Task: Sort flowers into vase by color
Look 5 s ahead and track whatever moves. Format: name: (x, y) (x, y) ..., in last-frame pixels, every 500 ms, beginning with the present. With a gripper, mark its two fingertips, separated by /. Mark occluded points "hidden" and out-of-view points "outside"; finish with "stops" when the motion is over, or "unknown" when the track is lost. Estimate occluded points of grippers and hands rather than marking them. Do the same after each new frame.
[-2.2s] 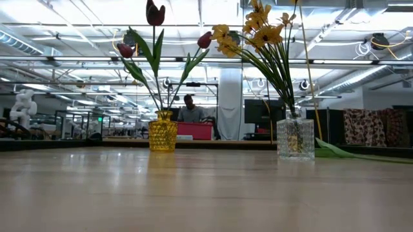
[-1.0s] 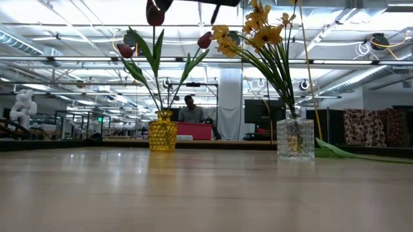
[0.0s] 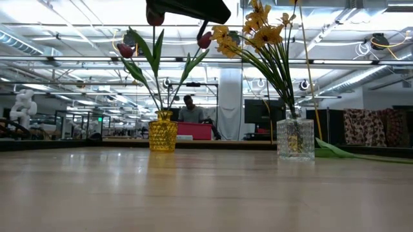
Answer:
yellow flower bunch: (205, 24) (255, 21) (305, 18) (330, 18) (315, 22) (303, 27) (297, 32) (293, 37) (288, 43) (284, 49) (284, 50)
robot's left gripper: (226, 18)/(227, 17) (223, 16)/(229, 7) (214, 13)/outside (210, 35)/(218, 18) (216, 46)/(227, 33) (216, 46)/(227, 33) (216, 46)/(227, 33) (216, 46)/(227, 33) (216, 50)/(226, 38) (215, 57)/(226, 46) (215, 57)/(225, 46)
robot's right gripper: outside outside outside outside (313, 4)/(313, 4) (296, 20)/(296, 20) (292, 25)/(292, 26) (282, 44)/(282, 44) (280, 57)/(281, 58) (285, 56)/(289, 64) (312, 44)/(313, 55)

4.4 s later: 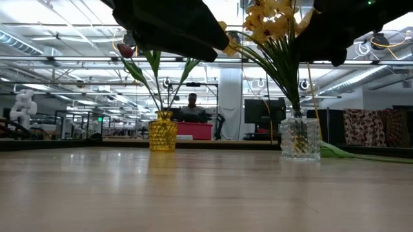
yellow tulip with green leaves: (334, 151) (334, 151) (334, 151) (333, 151) (331, 151) (329, 151) (323, 118) (315, 76) (332, 35) hidden hidden
robot's left gripper: (215, 57)/(226, 46) (215, 57)/(226, 46) (214, 57)/(225, 44) (209, 62)/(218, 50) (209, 63)/(217, 50) (209, 62)/(217, 49) (209, 62)/(218, 49) (210, 61)/(218, 48) (210, 61)/(219, 47) outside outside
robot's right gripper: (282, 54)/(285, 61) (303, 45)/(306, 56) (357, 75)/(358, 82) (394, 127)/(395, 125) (386, 159)/(389, 155) (382, 168)/(382, 167) (367, 150)/(367, 150) (349, 112)/(349, 112) (328, 36)/(328, 36) outside outside

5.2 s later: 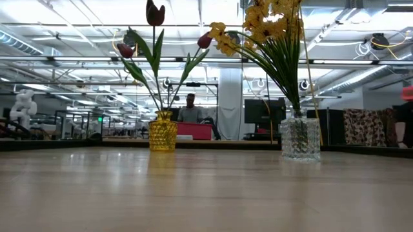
yellow tulip with green leaves: hidden hidden hidden hidden hidden hidden (212, 2) (212, 2) hidden (330, 27) (331, 28)
robot's left gripper: outside outside outside outside outside outside outside outside outside outside (217, 26)/(227, 9)
robot's right gripper: outside outside outside outside outside outside outside outside outside outside (325, 43)/(325, 43)

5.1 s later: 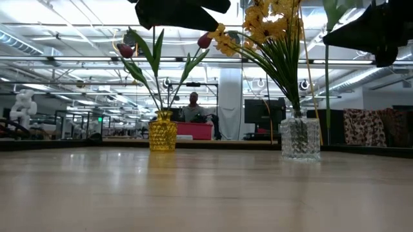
yellow flower bunch: (283, 52) (283, 52) (283, 52) (282, 52) (281, 52) (279, 52) (276, 52) stops
yellow tulip with green leaves: (331, 28) (321, 30) (314, 32) (311, 27) (307, 22) (307, 25) (308, 30) (311, 37) (316, 40) (330, 37) (327, 36)
robot's left gripper: (217, 26)/(227, 9) (197, 27)/(204, 3) (194, 28)/(201, 7) (194, 29)/(200, 8) (194, 29)/(201, 7) (194, 29)/(201, 7) (194, 29)/(201, 7) (194, 32)/(201, 12) (194, 45)/(200, 30) (180, 20)/(181, 7) outside
robot's right gripper: (324, 41)/(324, 41) (315, 42)/(315, 42) (306, 47)/(306, 47) (309, 26)/(309, 26) (303, 32)/(303, 32) (301, 33)/(301, 33) (300, 43)/(300, 43) (299, 51)/(300, 54) (305, 73)/(306, 80) (347, 54)/(334, 67) (362, 53)/(360, 54)

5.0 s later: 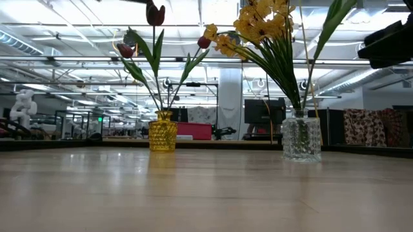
robot's left gripper: outside (140, 27)/(139, 27) (125, 58)/(125, 58) (117, 75)/(117, 75) (114, 67)/(114, 67) (111, 68)/(111, 68) (109, 70)/(109, 70) (105, 64)/(105, 64) (104, 66)/(103, 66) (97, 55)/(97, 55) (97, 53)/(97, 53)
robot's right gripper: (362, 53)/(360, 54) (371, 57)/(371, 57) (357, 64)/(357, 64) (336, 71)/(336, 71) (332, 80)/(332, 80) (335, 77)/(335, 77) (338, 69)/(338, 69) (353, 48)/(353, 49) (341, 50)/(341, 50) stops

